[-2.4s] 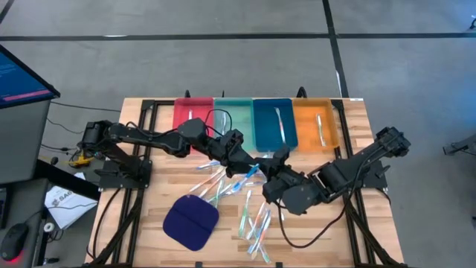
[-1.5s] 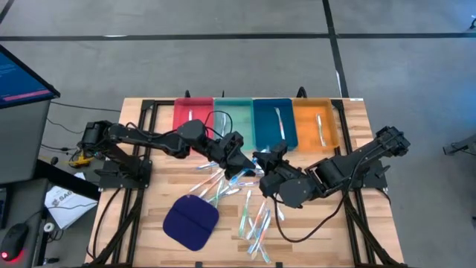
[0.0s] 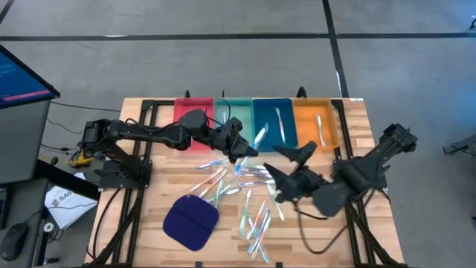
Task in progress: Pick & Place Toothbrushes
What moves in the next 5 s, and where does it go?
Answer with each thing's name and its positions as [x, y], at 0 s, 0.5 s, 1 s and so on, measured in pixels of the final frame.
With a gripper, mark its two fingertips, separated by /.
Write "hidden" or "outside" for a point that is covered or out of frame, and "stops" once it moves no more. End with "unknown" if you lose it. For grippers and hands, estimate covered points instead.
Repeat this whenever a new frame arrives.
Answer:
blue wrapped toothbrush: [251, 150] [234, 131] [216, 113] [200, 119] [198, 122] [199, 124] stops
robot's left gripper: [258, 154]/[258, 153] [255, 126]/[255, 125] [220, 116]/[220, 115] [201, 118]/[202, 118] [202, 124]/[202, 124] [201, 129]/[201, 128] [200, 130]/[202, 130] [198, 129]/[203, 129] [196, 118]/[205, 117] [199, 103]/[206, 101] [213, 115]/[217, 114]
robot's right gripper: [265, 162]/[273, 146] [288, 182]/[286, 163] [280, 180]/[281, 162] [264, 167]/[270, 153] [258, 162]/[264, 149] [256, 160]/[263, 146] [255, 152]/[262, 140] [254, 148]/[262, 136] [254, 146]/[262, 134] [253, 149]/[260, 135] [255, 160]/[260, 145]

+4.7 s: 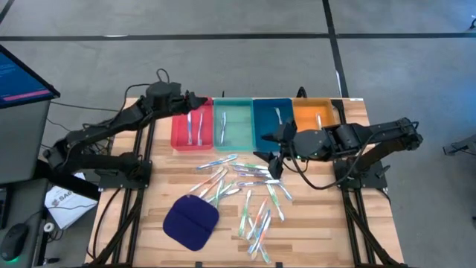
robot's left gripper: [203, 102]/[208, 100] [217, 125]/[221, 125] [221, 155]/[224, 157] [219, 175]/[220, 176] [204, 191]/[209, 194] [202, 191]/[210, 195] [210, 192]/[218, 195] [216, 186]/[224, 188] [215, 190]/[222, 193] [214, 191]/[222, 194] [219, 191]/[221, 191]
robot's right gripper: [254, 153]/[260, 138] [256, 166]/[261, 151] [262, 187]/[265, 170] [260, 188]/[263, 172] [239, 188]/[244, 174] [230, 192]/[235, 180] stops

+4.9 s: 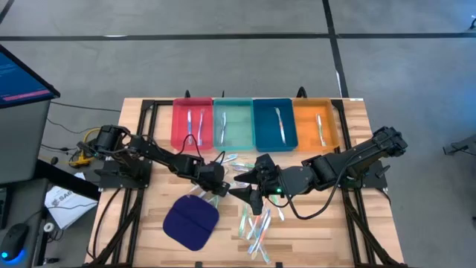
green wrapped toothbrush: [219, 194] [219, 192] [220, 188] [222, 181] [224, 174] [222, 173] [225, 170] [230, 179] [235, 192] [240, 197] [242, 198]
robot's left gripper: [218, 190]/[221, 192] [224, 187]/[224, 187] [226, 172]/[226, 172] [227, 163]/[227, 163] [227, 162]/[227, 162] [226, 162]/[226, 162] [227, 159]/[227, 159] [234, 161]/[234, 161] [248, 184]/[248, 184] [242, 193]/[242, 194] [243, 192]/[243, 193]
robot's right gripper: [229, 191]/[234, 179] [229, 193]/[234, 180] [226, 197]/[228, 186] [223, 190]/[221, 182] [239, 222]/[239, 224] [266, 219]/[275, 215] [253, 238]/[255, 238] [261, 208]/[260, 215] [254, 205]/[254, 212] [249, 194]/[248, 201] [238, 185]/[238, 192]

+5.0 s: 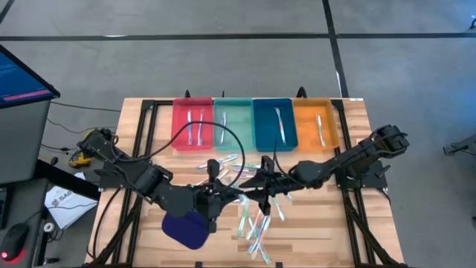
green wrapped toothbrush: [242, 198] [243, 191] [245, 189] [244, 186] [243, 184] [242, 183] [241, 183] [250, 175] [273, 156] [296, 137] [310, 125]
robot's left gripper: [243, 192]/[243, 193] [244, 188]/[244, 188] [247, 187]/[247, 188] [249, 185]/[249, 185] [249, 185]/[249, 185] [248, 185]/[248, 188] [246, 188]/[246, 200] [234, 180]/[238, 201] [226, 176]/[231, 196] [230, 164]/[237, 182] [236, 138]/[245, 153]
robot's right gripper: [238, 185]/[238, 192] [237, 180]/[237, 187] [237, 180]/[236, 187] [236, 176]/[235, 182] [236, 178]/[236, 180] [236, 178]/[236, 180] [236, 179]/[236, 181] [237, 170]/[236, 172] [267, 142]/[268, 143] [301, 125]/[302, 126] [308, 122]/[309, 122]

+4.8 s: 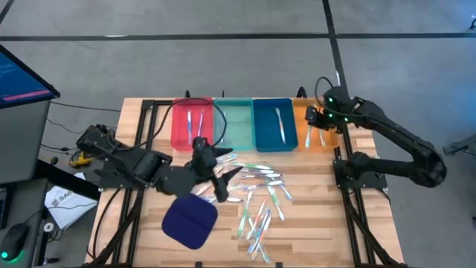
robot's left gripper: [233, 148]/[242, 164] [235, 126]/[246, 139] [236, 126]/[247, 139] [236, 124]/[247, 137] [236, 124]/[247, 137] [236, 125]/[247, 138] [237, 126]/[248, 139] [244, 130]/[252, 144] [232, 152]/[235, 166] [217, 176]/[221, 190] [202, 169]/[207, 181]
robot's right gripper: [308, 124]/[309, 124] [309, 119]/[311, 119] [306, 123]/[307, 123] [303, 129]/[304, 129] [301, 130]/[304, 129] [300, 127]/[306, 126] [304, 115]/[310, 114] [298, 114]/[301, 113] [296, 117]/[297, 116] [272, 138]/[273, 137] [254, 142]/[252, 141]

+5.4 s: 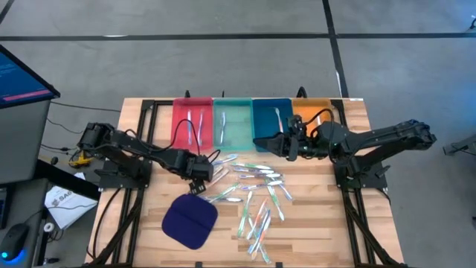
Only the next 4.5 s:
orange wrapped toothbrush: [207, 179] [207, 179] [207, 179] [207, 180] [210, 178] [216, 167] [221, 151] stops
robot's left gripper: [193, 169]/[198, 180] [198, 173]/[204, 185] [199, 172]/[205, 184] [199, 177]/[204, 187] [204, 184]/[204, 185] [215, 174]/[215, 174] [222, 156]/[222, 156] [223, 157]/[222, 157] [223, 157]/[223, 157] [223, 153]/[223, 153]
robot's right gripper: [254, 143]/[253, 141] [254, 144]/[253, 142] [254, 143]/[253, 142] [254, 143]/[253, 142] [254, 144]/[253, 142] [253, 145]/[252, 143] [246, 146]/[246, 144] [231, 143]/[231, 141] [214, 151]/[213, 147] [216, 148]/[216, 146]

